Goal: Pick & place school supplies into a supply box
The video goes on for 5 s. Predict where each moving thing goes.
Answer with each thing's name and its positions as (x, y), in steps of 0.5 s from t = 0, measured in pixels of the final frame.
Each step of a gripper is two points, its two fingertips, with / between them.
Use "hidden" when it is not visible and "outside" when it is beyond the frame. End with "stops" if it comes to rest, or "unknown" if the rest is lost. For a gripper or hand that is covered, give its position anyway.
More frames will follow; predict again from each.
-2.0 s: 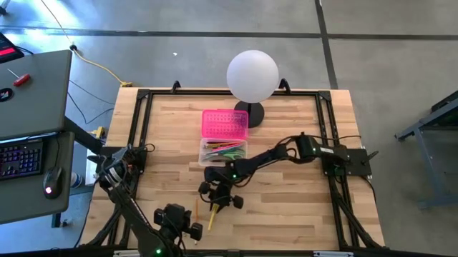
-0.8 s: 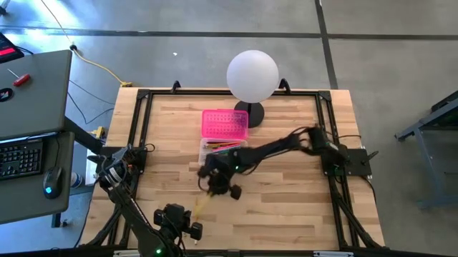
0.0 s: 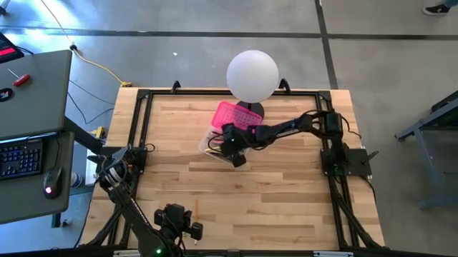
robot's left gripper: (189, 211)/(192, 212) (191, 211)/(193, 212) (192, 212)/(194, 213) (194, 220)/(197, 221) (202, 230)/(204, 231) (199, 233)/(201, 233) (200, 228)/(202, 229) (198, 228)/(200, 229) (196, 228)/(198, 228) (193, 225)/(196, 225) (193, 221)/(195, 222)
robot's right gripper: (223, 149)/(223, 148) (226, 143)/(226, 140) (227, 143)/(227, 139) (234, 185)/(232, 182) (250, 200)/(247, 197) (266, 212)/(263, 209) (279, 219)/(275, 217) (269, 213)/(266, 210) (262, 201)/(260, 198) stops

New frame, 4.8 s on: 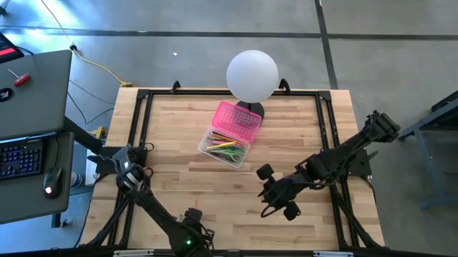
orange pencil: (196, 221) hidden hidden hidden (196, 221) (196, 221) (196, 221) (196, 221) (196, 221) (198, 217) (203, 201)
robot's left gripper: (191, 226)/(193, 227) (189, 220)/(191, 221) (191, 211)/(194, 212) (189, 204)/(194, 205) (190, 212)/(198, 212) (191, 209)/(200, 210) (192, 208)/(201, 209) (194, 203)/(202, 204) (194, 201)/(201, 202) (198, 198)/(199, 198) (215, 181)/(215, 181)

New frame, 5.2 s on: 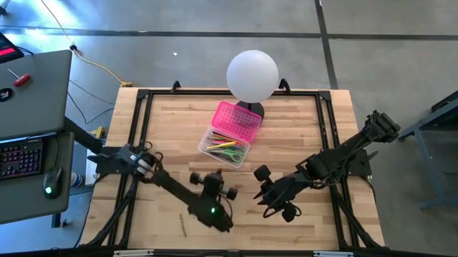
orange pencil: (205, 194) (202, 184) (195, 183) (194, 183) (195, 183) (195, 182) (194, 181) (192, 180) (192, 180) (197, 182) (198, 182)
robot's left gripper: (221, 170)/(221, 170) (218, 163)/(220, 163) (193, 170)/(197, 172) (191, 173)/(196, 176) (194, 179)/(199, 182) (194, 183)/(200, 186) (194, 181)/(200, 184) (193, 178)/(199, 182) (191, 179)/(197, 182) (195, 179)/(200, 183) (195, 179)/(200, 183)

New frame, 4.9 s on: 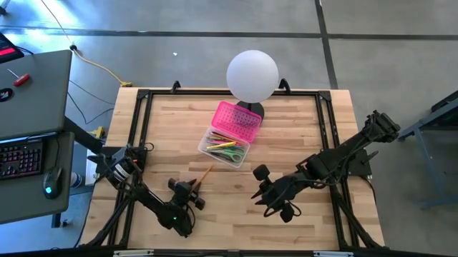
orange pencil: (198, 182) (197, 182) (198, 176) (206, 158) hidden hidden (215, 148) (217, 151) stops
robot's left gripper: (195, 179)/(200, 183) (197, 180)/(198, 180) (199, 175)/(199, 175) (212, 159)/(213, 159) (228, 146)/(229, 147) (225, 149)/(225, 150) (221, 144)/(222, 146) (225, 138)/(227, 144) (229, 141)/(233, 148) (207, 183)/(212, 188) (196, 207)/(201, 212)

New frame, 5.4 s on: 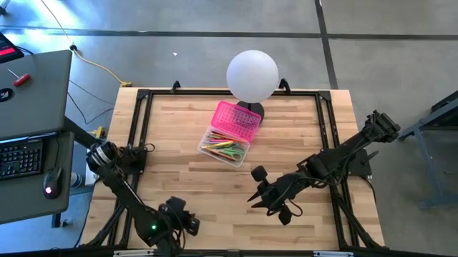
robot's left gripper: (189, 212)/(195, 215) (178, 220)/(185, 222) (178, 229)/(185, 230) (180, 230)/(188, 231) (180, 221)/(187, 222) (182, 218)/(189, 219) (183, 214)/(189, 216) (183, 214)/(189, 217) (177, 210)/(184, 213) (178, 213)/(185, 215) (182, 209)/(182, 209)

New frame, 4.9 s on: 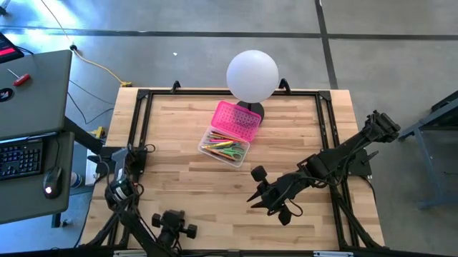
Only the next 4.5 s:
robot's left gripper: (182, 212)/(182, 212) (187, 202)/(188, 203) (186, 200)/(191, 202) (186, 199)/(191, 202) (188, 199)/(189, 200) (196, 190)/(197, 190) (217, 156)/(219, 156) (234, 143)/(235, 143) (231, 143)/(234, 145) (231, 138)/(234, 141)

